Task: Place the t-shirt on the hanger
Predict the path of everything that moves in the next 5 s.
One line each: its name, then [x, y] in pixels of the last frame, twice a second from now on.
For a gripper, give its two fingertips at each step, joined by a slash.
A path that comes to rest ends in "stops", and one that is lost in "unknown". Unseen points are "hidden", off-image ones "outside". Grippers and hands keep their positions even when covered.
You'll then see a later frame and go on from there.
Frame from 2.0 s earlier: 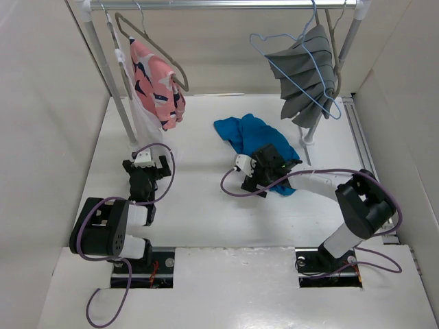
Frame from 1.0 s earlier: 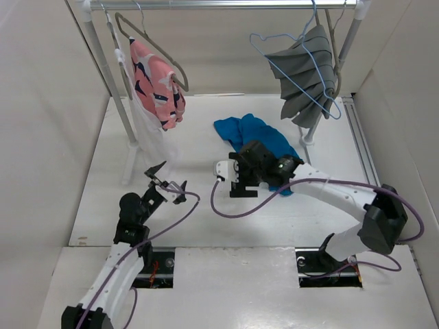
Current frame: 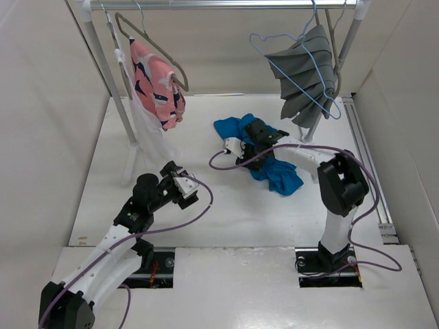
blue t-shirt: [261, 152] [253, 161] [245, 168] stops
light blue wire hanger: [300, 67] [300, 67] [300, 67] [300, 67] [300, 67] [300, 67] [300, 67] [300, 67] [293, 64] [285, 79] [296, 151]
robot's left gripper: [182, 167]/[197, 189] [186, 171]/[196, 187] [197, 172]/[205, 191] [214, 177]/[220, 193] [212, 169]/[220, 184] [219, 177]/[219, 178] [219, 171]/[220, 172] [220, 167]/[220, 168] [219, 168]/[220, 169] [221, 164]/[221, 165] [219, 165]/[220, 166]
robot's right gripper: [250, 170]/[252, 162] [226, 175]/[226, 175] [225, 162]/[226, 137] [252, 132]/[266, 105] [256, 131]/[272, 104] [265, 127]/[283, 100] [305, 51]/[326, 31] [299, 56]/[317, 36] [300, 50]/[300, 50] [289, 70]/[289, 70] [301, 144]/[301, 144]

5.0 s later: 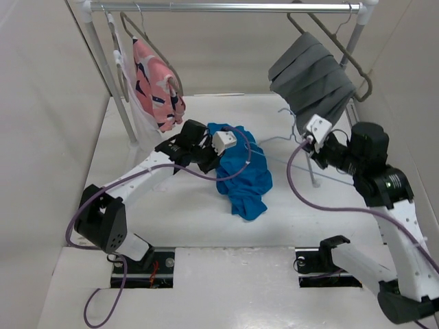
blue t-shirt: [243, 169] [242, 171] [242, 171] [242, 172] [242, 170] [243, 170] [243, 169] [242, 169] [240, 169] [233, 171] [225, 166]
light blue wire hanger: [296, 154] [288, 182] [265, 171] [263, 161] [252, 145] [244, 141] [235, 147] [231, 145] [227, 141] [223, 142] [229, 133]
robot's left gripper: [219, 165]/[220, 166] [222, 157]/[223, 158] [222, 157]/[223, 158] [228, 152]/[229, 153] [249, 150]/[250, 151] [228, 139]/[235, 157] [219, 123]/[224, 149] [239, 137]/[234, 158] [239, 150]/[238, 152] [240, 154]/[239, 155] [232, 141]/[233, 142]
robot's right gripper: [301, 144]/[301, 144] [291, 175]/[291, 175] [272, 161]/[272, 161] [277, 157]/[277, 157] [272, 150]/[272, 150] [269, 155]/[269, 155] [261, 161]/[261, 161] [260, 159]/[260, 159] [259, 153]/[259, 153] [252, 152]/[255, 145] [275, 144]/[296, 122]

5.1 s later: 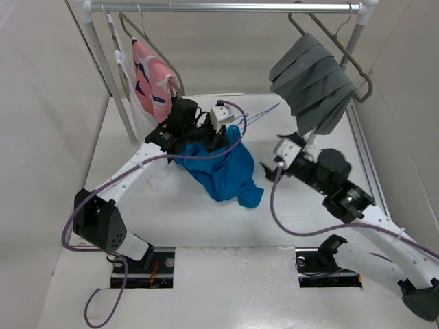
blue t-shirt: [224, 164] [221, 163] [220, 158] [228, 169] [232, 173] [233, 173] [233, 174] [232, 176] stops
light blue wire hanger: [231, 130] [226, 127] [221, 125] [227, 157] [222, 167] [219, 167] [217, 169] [214, 168] [212, 168] [213, 167] [219, 163]
robot's left gripper: [231, 141]/[231, 143] [230, 139]/[231, 140] [221, 139]/[221, 140] [210, 168]/[210, 169] [209, 176]/[208, 178] [199, 167]/[199, 169] [197, 182]/[196, 183] [204, 176]/[204, 177] [204, 173]/[204, 174] stops
robot's right gripper: [259, 161]/[274, 136] [223, 197]/[224, 175] [247, 169]/[247, 169] [280, 156]/[280, 156] [282, 156]/[282, 156] [292, 156]/[292, 156] [290, 149]/[290, 149] [288, 160]/[298, 142] [261, 164]/[267, 141] [246, 173]/[248, 156] [226, 163]/[226, 163]

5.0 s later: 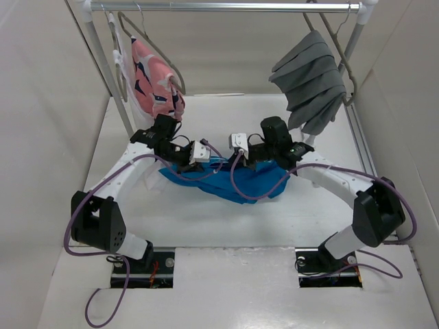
blue t-shirt: [230, 179] [233, 178] [243, 177] [249, 158] [253, 139] [244, 140] [244, 137] [247, 133] [250, 127] [267, 132] [280, 143]
light blue wire hanger: [219, 163] [233, 159] [251, 155] [257, 126] [263, 97] [253, 97] [255, 93] [258, 82] [258, 75] [276, 84] [291, 105]
robot's left gripper: [205, 169]/[205, 171] [205, 161]/[205, 164] [210, 160]/[210, 161] [205, 127]/[209, 144] [205, 125]/[216, 141] [219, 131]/[225, 135] [224, 141]/[224, 142] [237, 159]/[237, 161] [247, 159]/[247, 171] [220, 126]/[231, 142] [197, 104]/[215, 120]
robot's right gripper: [225, 164]/[225, 164] [250, 156]/[250, 156] [272, 154]/[272, 154] [286, 109]/[286, 109] [282, 90]/[282, 90] [259, 101]/[259, 101] [267, 94]/[267, 94] [270, 79]/[270, 79] [267, 70]/[267, 70] [295, 70]/[295, 70] [298, 108]/[298, 108]

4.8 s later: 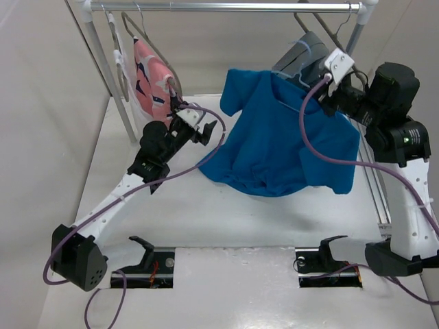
blue t-shirt: [280, 135] [281, 157] [281, 146] [281, 133] [281, 118] [282, 106] [291, 111] [286, 110] [285, 110] [285, 107] [280, 104]
light blue wire hanger: [294, 93] [285, 125] [291, 107] [297, 86] [303, 65] [309, 53] [310, 53] [310, 51] stops
robot's left gripper: [197, 104]/[216, 119] [215, 124]/[219, 130] [202, 129]/[203, 130] [199, 123]/[212, 144] [196, 127]/[210, 150] [195, 133]/[209, 155] [193, 143]/[207, 164] [186, 157]/[202, 176] stops
robot's right gripper: [305, 87]/[305, 87] [295, 118]/[295, 118] [306, 117]/[306, 117] [302, 99]/[302, 99] [323, 49]/[323, 49] [318, 52]/[318, 52] [312, 71]/[345, 56] [309, 130]/[338, 113] [319, 153]/[343, 146] [319, 161]/[319, 161] [293, 177]/[310, 167]

